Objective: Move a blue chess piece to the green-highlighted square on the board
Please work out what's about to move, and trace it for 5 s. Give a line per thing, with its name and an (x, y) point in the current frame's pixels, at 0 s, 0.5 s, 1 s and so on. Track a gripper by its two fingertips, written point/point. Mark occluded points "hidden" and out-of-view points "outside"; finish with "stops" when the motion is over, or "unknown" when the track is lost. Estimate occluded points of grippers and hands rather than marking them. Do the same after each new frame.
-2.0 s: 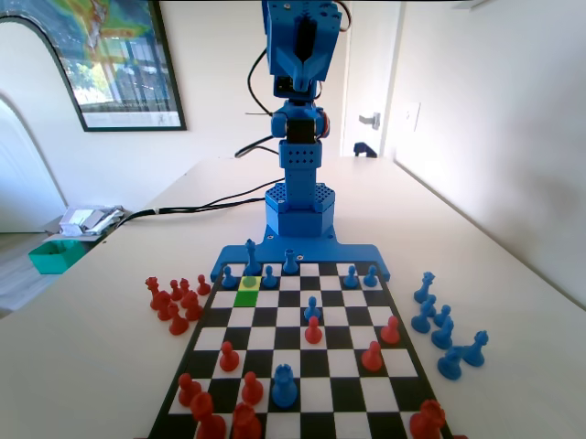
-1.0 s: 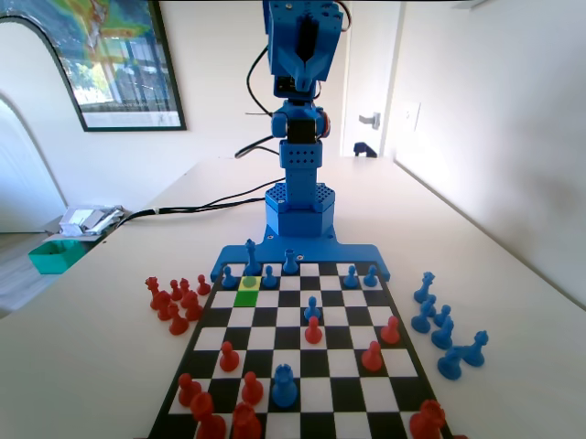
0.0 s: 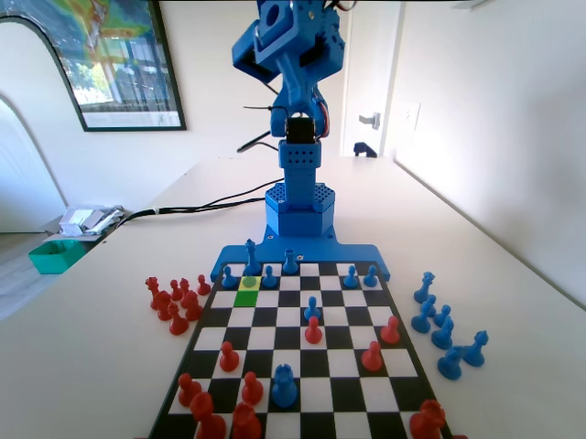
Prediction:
gripper: (296, 134)/(296, 134) (258, 176)/(258, 176) (240, 219)/(240, 218) (238, 236)/(242, 236) (236, 251)/(247, 249) (243, 261)/(253, 259) (246, 269)/(254, 266) (239, 274)/(248, 271) (239, 282)/(247, 279) (245, 283)/(252, 280) (247, 284)/(254, 281)

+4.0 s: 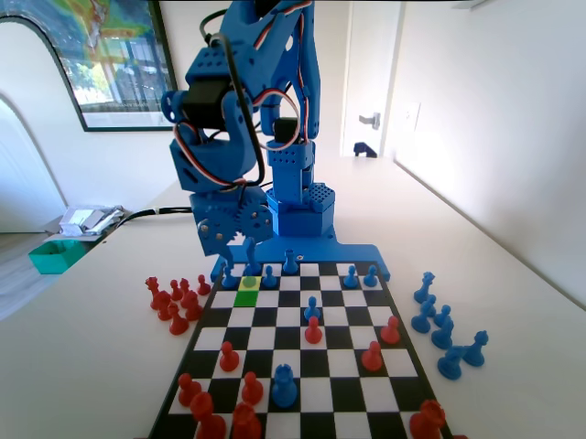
blue pawn: (249, 278) (249, 278) (249, 278) (249, 278) (249, 278) (249, 278) (249, 278) (249, 278) (250, 280) (249, 286) (248, 292)
gripper: (239, 282)/(247, 279) (245, 283)/(252, 280) (247, 284)/(254, 281) (251, 284)/(258, 281) (247, 287)/(254, 285) (246, 290)/(253, 288) (243, 295)/(250, 292) (248, 294)/(253, 292) (248, 293)/(250, 292) (248, 292)/(250, 291) (246, 309)/(248, 309)

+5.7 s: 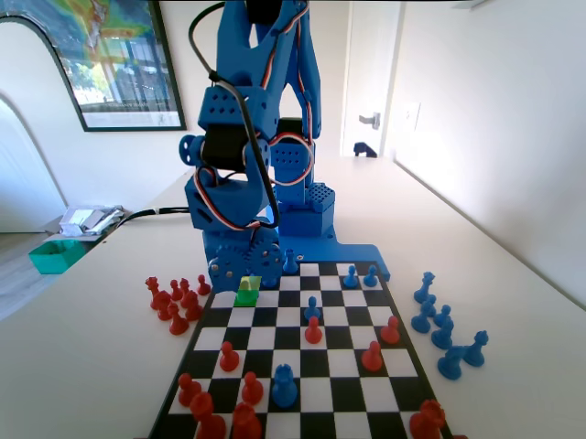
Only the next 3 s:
gripper: (245, 316)/(252, 313) (248, 309)/(260, 305) (243, 299)/(246, 298) (232, 236)/(232, 236) (245, 133)/(245, 133) (277, 119)/(277, 119) (294, 115)/(294, 115)

